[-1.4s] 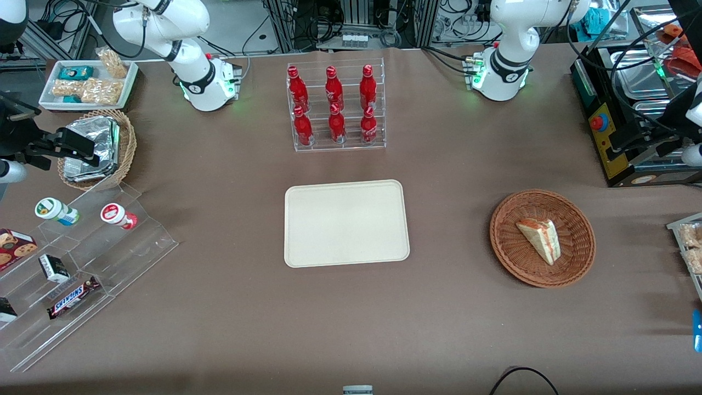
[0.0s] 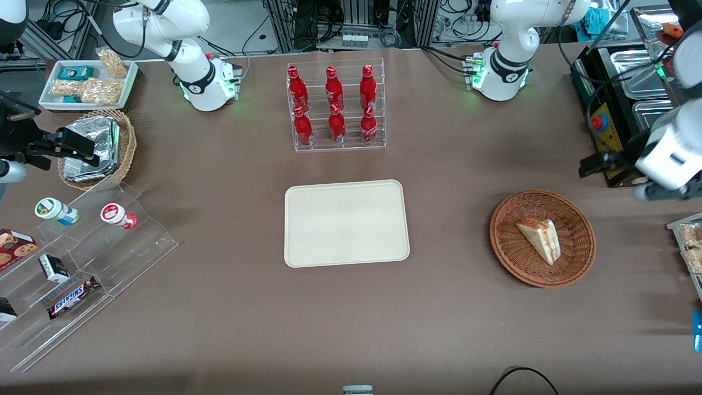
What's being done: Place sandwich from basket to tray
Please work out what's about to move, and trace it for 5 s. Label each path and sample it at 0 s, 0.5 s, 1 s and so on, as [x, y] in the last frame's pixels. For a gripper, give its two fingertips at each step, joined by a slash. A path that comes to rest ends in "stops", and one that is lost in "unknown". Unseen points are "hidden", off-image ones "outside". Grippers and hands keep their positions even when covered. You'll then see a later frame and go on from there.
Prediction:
wedge sandwich: [540, 238] [540, 238] [540, 238] [523, 238] [497, 238] [471, 238] [396, 229] [360, 223] [348, 222] stops
right gripper: [641, 194]/[665, 194] [611, 212]/[632, 207] [582, 230]/[600, 220] [546, 237]/[563, 228] [507, 238]/[524, 233] [468, 239]/[484, 238] [389, 234]/[406, 233] [352, 228]/[369, 226] [339, 227]/[358, 224] [374, 229]/[395, 227] [432, 232]/[455, 230]

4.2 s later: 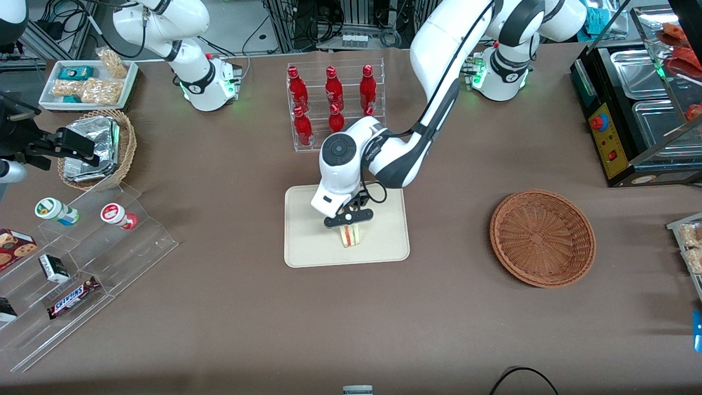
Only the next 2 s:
right gripper: [339, 227]/[359, 225] [397, 230]/[419, 228] [455, 233]/[479, 231] [534, 212]/[560, 211] [600, 186]/[626, 186]

